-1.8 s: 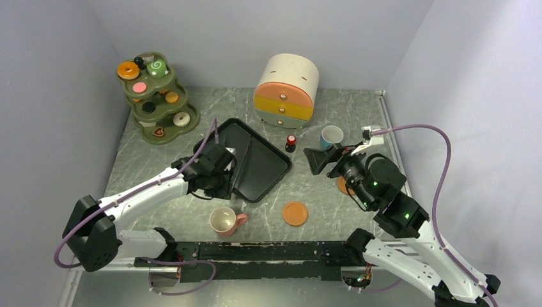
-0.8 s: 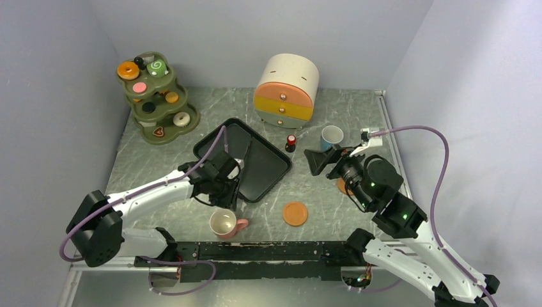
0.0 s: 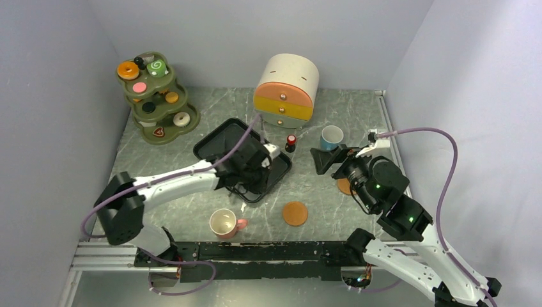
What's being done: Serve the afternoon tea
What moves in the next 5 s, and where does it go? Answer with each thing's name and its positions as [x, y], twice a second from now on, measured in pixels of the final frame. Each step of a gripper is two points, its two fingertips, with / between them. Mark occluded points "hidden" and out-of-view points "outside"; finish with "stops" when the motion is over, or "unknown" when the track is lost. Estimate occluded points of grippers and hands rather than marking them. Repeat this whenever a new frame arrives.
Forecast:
round wooden coaster: [295, 214] [295, 214] [295, 214] [285, 215] [271, 215] [253, 213] [237, 210] [224, 206] [210, 203] [198, 200] [193, 197]
robot's left gripper: [267, 191]/[267, 192] [294, 211]/[294, 211] [289, 211]/[289, 211] [277, 211]/[277, 211] [262, 210]/[262, 210] [242, 207]/[242, 207] [229, 203]/[229, 203] [218, 199]/[218, 199] [200, 199]/[200, 199] [183, 191]/[183, 191] [173, 173]/[173, 173]

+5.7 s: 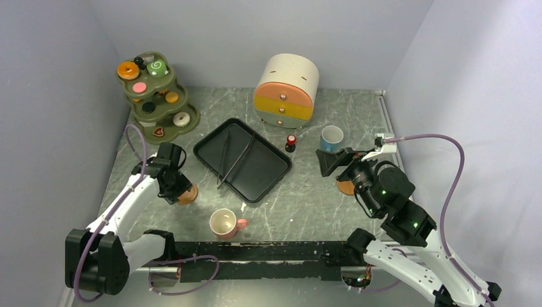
round wooden coaster: [186, 193] [185, 185] [184, 177] [183, 168] [181, 168] [180, 168] [180, 168] [178, 168] [172, 167] [158, 165] [151, 161]
robot's left gripper: [179, 199]/[188, 191] [185, 205]/[191, 199] [183, 190]/[189, 183] [171, 173]/[174, 168] [163, 175]/[167, 168] [171, 188]/[177, 180] [178, 176]/[181, 172] [189, 173]/[193, 169] [187, 168]/[190, 165] [172, 167]/[174, 165] [158, 171]/[160, 168]
robot's right gripper: [318, 149]/[341, 149] [315, 149]/[338, 148] [312, 149]/[335, 148] [313, 149]/[336, 148] [316, 148]/[339, 148] [315, 149]/[337, 148] [311, 149]/[333, 148] [310, 149]/[333, 148] [310, 148]/[333, 147] [311, 150]/[333, 148] [306, 149]/[329, 148]

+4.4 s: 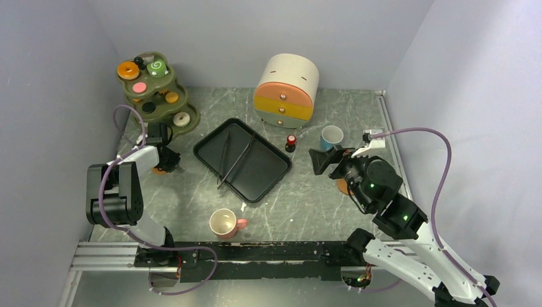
robot's left gripper: [175, 168]/[177, 165] [161, 170]/[163, 167] [148, 177]/[150, 172] [153, 158]/[160, 150] [175, 154]/[193, 147] [179, 154]/[198, 150] stops
robot's right gripper: [311, 149]/[334, 148] [306, 150]/[329, 148] [304, 151]/[327, 149] [296, 161]/[313, 161] [319, 167]/[319, 167] [347, 175]/[347, 175] [345, 183]/[345, 183] [336, 182]/[336, 182] [312, 192]/[312, 192] [314, 186]/[314, 186] [323, 181]/[323, 181]

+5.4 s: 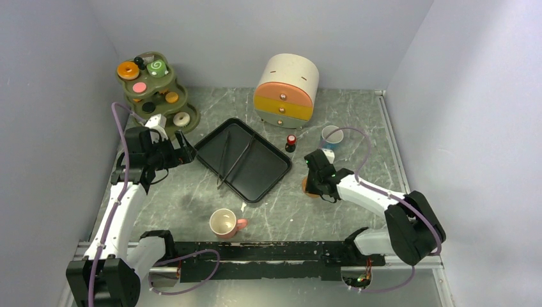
round wooden coaster: [313, 187] [283, 206] [268, 217] [264, 219] [263, 219] [255, 220] [255, 220] [246, 216] [237, 210] [232, 207] [232, 207]
robot's left gripper: [177, 157]/[197, 152] [169, 159]/[191, 152] [167, 158]/[189, 151] [167, 158]/[189, 151] [166, 158]/[189, 151] [160, 161]/[182, 152] [155, 163]/[178, 153] [151, 166]/[171, 154] [171, 180]/[186, 168] [196, 184]/[198, 182] [215, 191]/[216, 191]
robot's right gripper: [309, 189]/[309, 189] [279, 213]/[279, 213] [258, 219]/[260, 218] [271, 223]/[279, 218] [269, 224]/[278, 218] [259, 222]/[267, 216] [264, 226]/[272, 220] [259, 222]/[264, 218] [245, 216]/[248, 214] [241, 216]/[242, 215] [254, 204]/[256, 203]

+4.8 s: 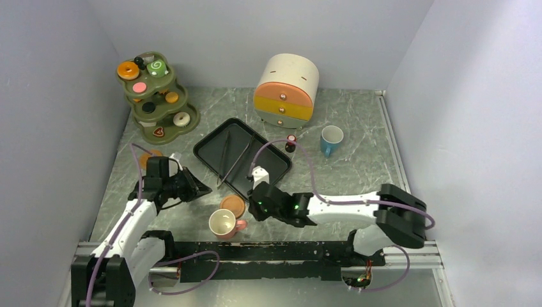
round wooden coaster: [151, 160] [151, 160] [151, 160] [151, 160] [151, 160] [151, 160] [146, 160] [140, 160] [136, 161] stops
round wooden coaster: [232, 207] [232, 207] [229, 206] [215, 199] [196, 193] [184, 175] [173, 164] [164, 159] [159, 159] [163, 158] [172, 157]
robot's left gripper: [210, 190]/[211, 190] [222, 195]/[223, 195] [225, 200]/[225, 200] [207, 195]/[207, 195] [187, 189]/[187, 189] [180, 168]/[180, 168] [170, 155]/[170, 155] [151, 159]/[151, 159] [154, 161]/[154, 161] [171, 154]/[171, 154] [181, 154]/[181, 154]
robot's right gripper: [249, 210]/[251, 209] [263, 198]/[265, 197] [269, 199]/[272, 198] [272, 198]/[275, 197] [276, 199]/[279, 197] [279, 199]/[282, 198] [284, 199]/[287, 198] stops

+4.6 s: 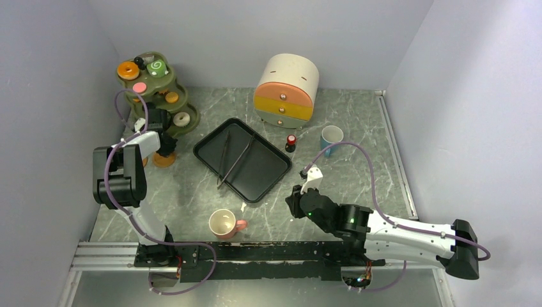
round wooden coaster: [164, 158] [174, 157] [177, 157] [179, 158] stops
pink mug: [225, 224] [225, 224] [225, 224] [225, 224] [225, 224] [225, 224] [225, 224] [225, 224] [225, 224] [221, 221] [213, 199]
robot's left gripper: [173, 154]/[173, 154] [184, 155]/[184, 155] [188, 156]/[188, 156] [181, 154]/[183, 151] [172, 153]/[188, 146] [195, 167]/[207, 166] [237, 201]/[245, 203] [232, 209]/[244, 211] [229, 212]/[239, 213] [231, 211]/[233, 212] [219, 187]/[220, 187]
robot's right gripper: [286, 198]/[290, 197] [285, 198]/[288, 197] [285, 198]/[288, 197] [282, 198]/[287, 196] [265, 210]/[273, 203] [248, 210]/[256, 200] [270, 189]/[281, 183] [286, 187]/[297, 183] [289, 189]/[301, 186] stops

